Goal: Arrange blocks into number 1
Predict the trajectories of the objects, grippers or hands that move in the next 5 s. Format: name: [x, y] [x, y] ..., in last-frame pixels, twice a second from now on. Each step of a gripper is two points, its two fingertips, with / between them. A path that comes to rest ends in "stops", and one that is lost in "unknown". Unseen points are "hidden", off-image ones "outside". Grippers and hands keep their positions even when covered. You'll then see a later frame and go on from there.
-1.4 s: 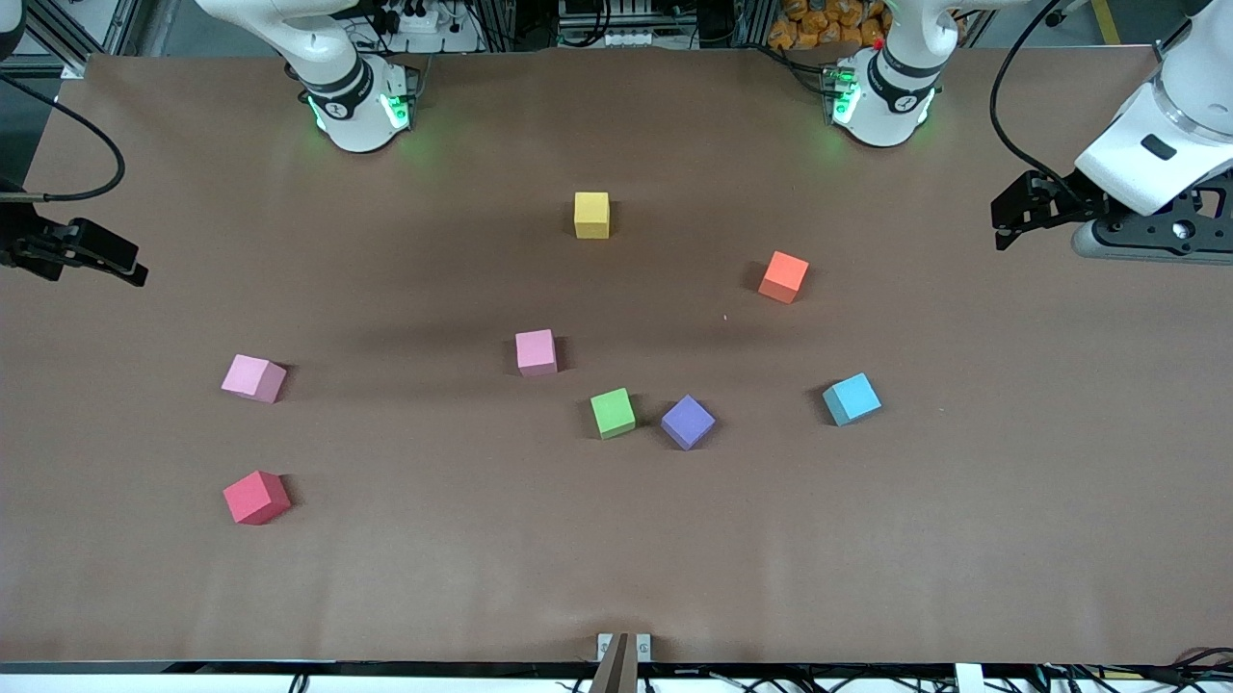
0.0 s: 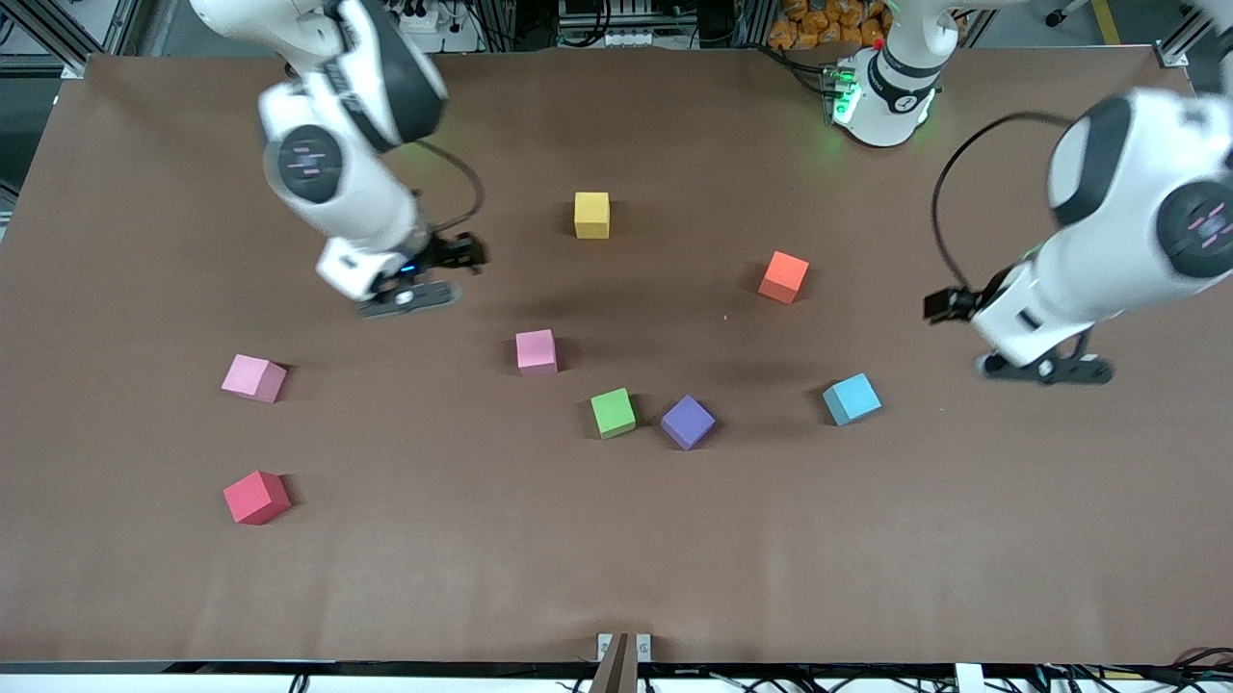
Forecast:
yellow block: [591, 214] [591, 214] [591, 214] [592, 214] [597, 223] [600, 235] [603, 246] stops
robot's left gripper: [934, 319]/[1004, 322] [896, 348]/[956, 350] [884, 360]/[940, 359] [876, 368]/[930, 362] [867, 389]/[917, 376] [849, 399]/[898, 382] [832, 407]/[878, 388] [817, 408]/[862, 390] [819, 408]/[863, 392] [828, 405]/[858, 396] [763, 323]/[796, 317]
robot's right gripper: [416, 280]/[473, 270] [525, 225]/[575, 218] [562, 204]/[609, 199] [564, 206]/[611, 202] [570, 211]/[608, 210] [588, 218]/[614, 219] [587, 244]/[619, 244] [569, 267]/[618, 267] [508, 334]/[559, 325] [515, 354]/[565, 343] [508, 359]/[558, 348]

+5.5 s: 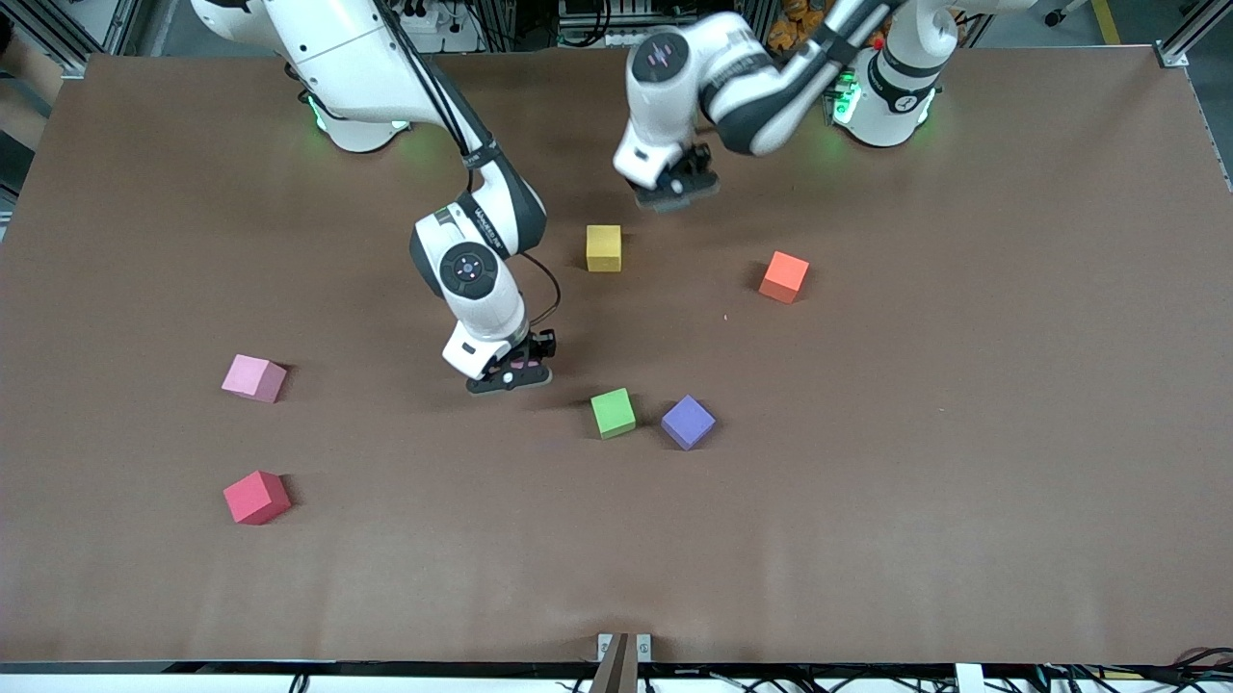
light blue block: hidden hidden [605, 189] [605, 196] [603, 204] [603, 208] hidden hidden hidden [603, 218] [603, 218]
pink block: [520, 358] [499, 354] [478, 350] [483, 344] [491, 340] [503, 336] [506, 335] [507, 335] [507, 332] [517, 327] [546, 315]
robot's left gripper: [652, 193]/[682, 186] [609, 147]/[637, 145] [593, 182]/[621, 181] [590, 198]/[617, 196] [593, 207]/[620, 206] [589, 217]/[617, 215] [588, 221]/[615, 218] [580, 225]/[625, 221] [580, 219]/[626, 212] [575, 229]/[624, 218] [656, 300]/[705, 281]
robot's right gripper: [506, 367]/[538, 361] [465, 376]/[496, 374] [451, 353]/[482, 355] [465, 345]/[496, 347] [473, 342]/[503, 344] [483, 339]/[513, 342] [487, 337]/[517, 339] [486, 336]/[516, 338] [488, 335]/[519, 337] [493, 331]/[524, 332] [509, 322]/[539, 322]

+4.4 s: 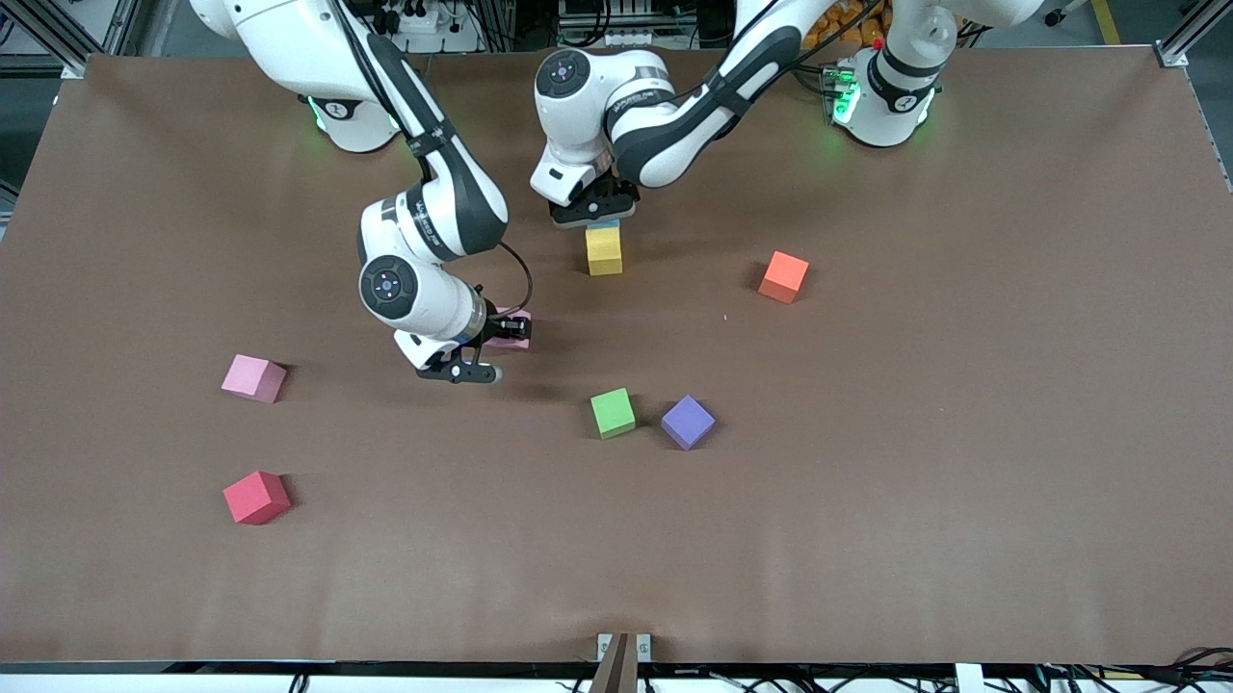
pink block: [511, 329] [540, 318] [568, 306] [595, 294] [610, 278] stops
robot's left gripper: [572, 220]/[620, 211] [641, 286]/[690, 269] [671, 345]/[717, 318] [680, 399]/[717, 361] [678, 420]/[718, 386] [665, 430]/[706, 398] [667, 436]/[705, 403] [668, 437]/[705, 404] [670, 437]/[703, 406] [674, 433]/[697, 413] [662, 384]/[688, 365]
robot's right gripper: [491, 332]/[521, 334] [500, 326]/[530, 327] [554, 303]/[585, 303] [585, 288]/[614, 288] [599, 270]/[629, 270] [586, 274]/[631, 274] [538, 290]/[589, 294] [444, 350]/[494, 354] [328, 383]/[383, 366] [222, 410]/[273, 384] [204, 402]/[255, 396]

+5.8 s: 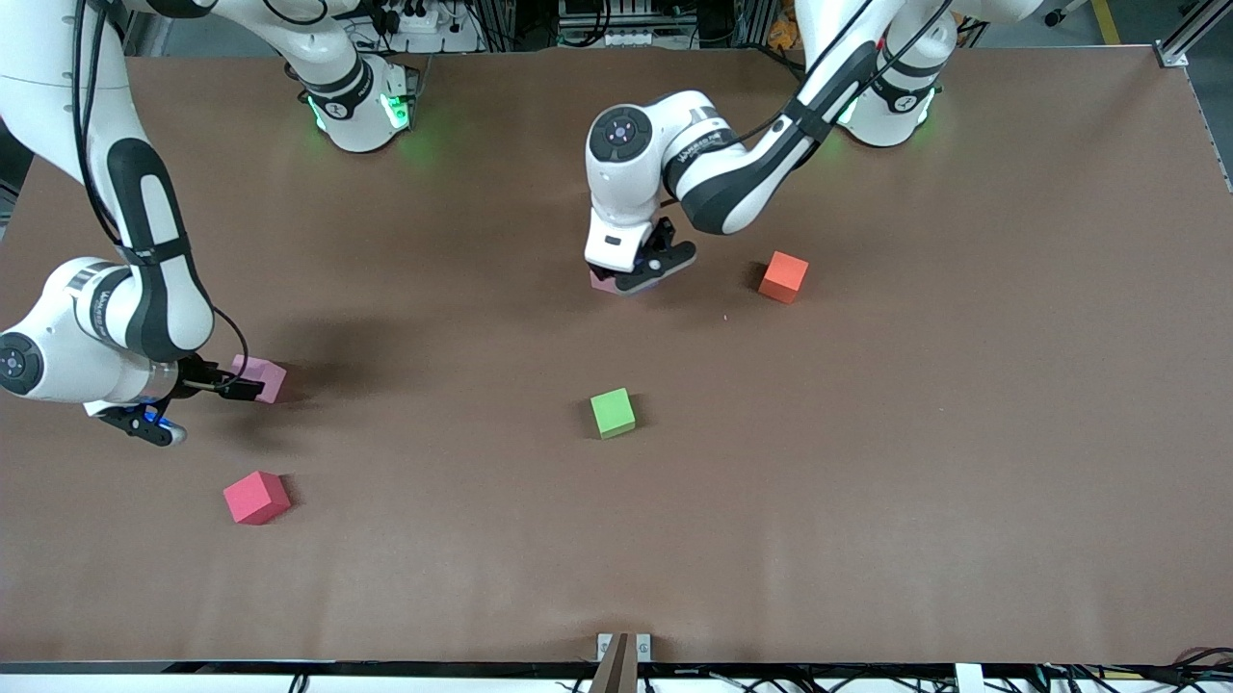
purple block: hidden [622, 320] [622, 326] [619, 323] [616, 315] hidden hidden hidden [601, 287] stops
pink block: [254, 377] [254, 377] [259, 379] [271, 386] [268, 395] [289, 391] [310, 385] [320, 383] [333, 380] [361, 376] [416, 372]
robot's left gripper: [615, 278]/[644, 264] [604, 315]/[634, 305] [601, 329]/[631, 322] [598, 326]/[628, 320] [599, 318]/[629, 312] [602, 306]/[631, 301] [600, 294]/[629, 290] [592, 295]/[621, 290] [579, 285]/[617, 279] [575, 291]/[623, 283] [638, 344]/[689, 324]
robot's right gripper: [215, 369]/[258, 387] [226, 367]/[267, 381] [240, 371]/[268, 380] [256, 377]/[285, 385] [242, 390]/[272, 394] [271, 384]/[302, 389] [297, 373]/[328, 379] [303, 372]/[334, 378] [314, 371]/[345, 376] [337, 368]/[368, 373] [394, 362]/[425, 366]

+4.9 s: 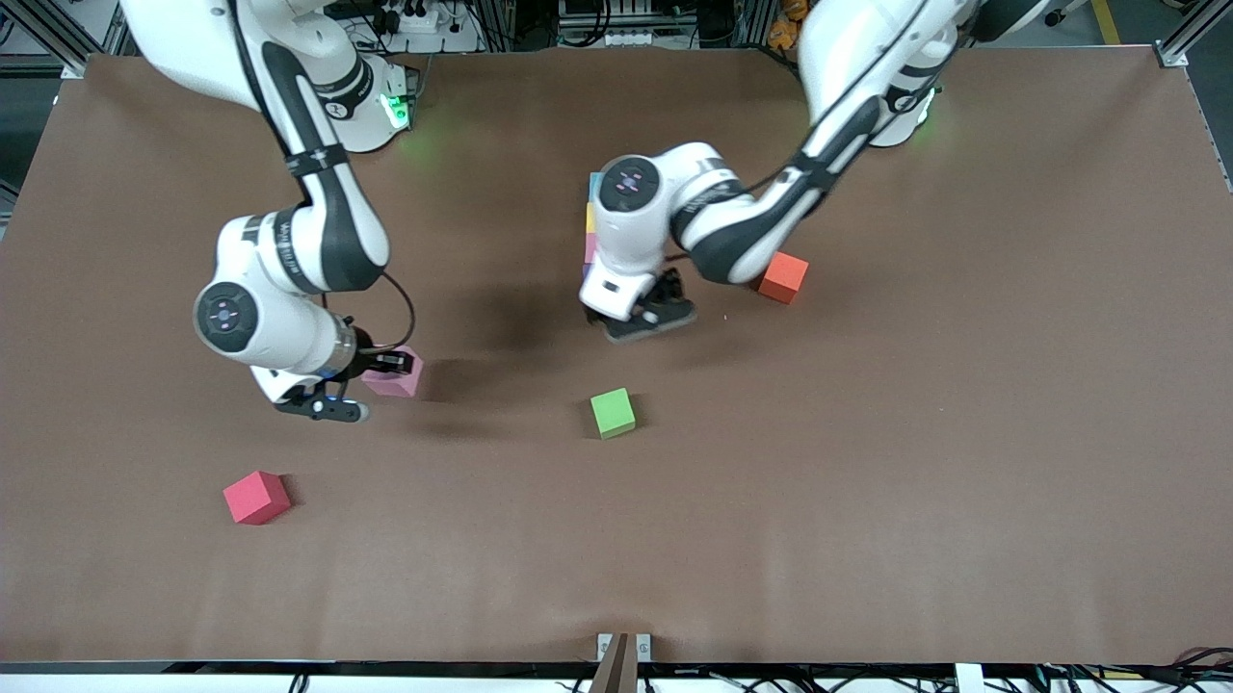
pink block: [393, 372] [480, 371] [564, 353] [596, 336] stops
robot's left gripper: [609, 325]/[659, 309] [748, 405]/[800, 377] [902, 431]/[956, 397] [942, 375]/[1002, 347] [926, 313]/[989, 291] [917, 304]/[980, 283] [914, 300]/[978, 281] [917, 299]/[981, 280] [965, 301]/[1036, 284] [1002, 275]/[1083, 263] [1008, 237]/[1093, 233]
robot's right gripper: [375, 363]/[406, 368] [459, 359]/[492, 359] [548, 352]/[578, 350] [576, 327]/[605, 326] [582, 319]/[612, 317] [584, 311]/[617, 310] [574, 312]/[625, 311] [536, 330]/[589, 322] [451, 353]/[505, 330] [199, 308]/[279, 305] [34, 260]/[101, 274]

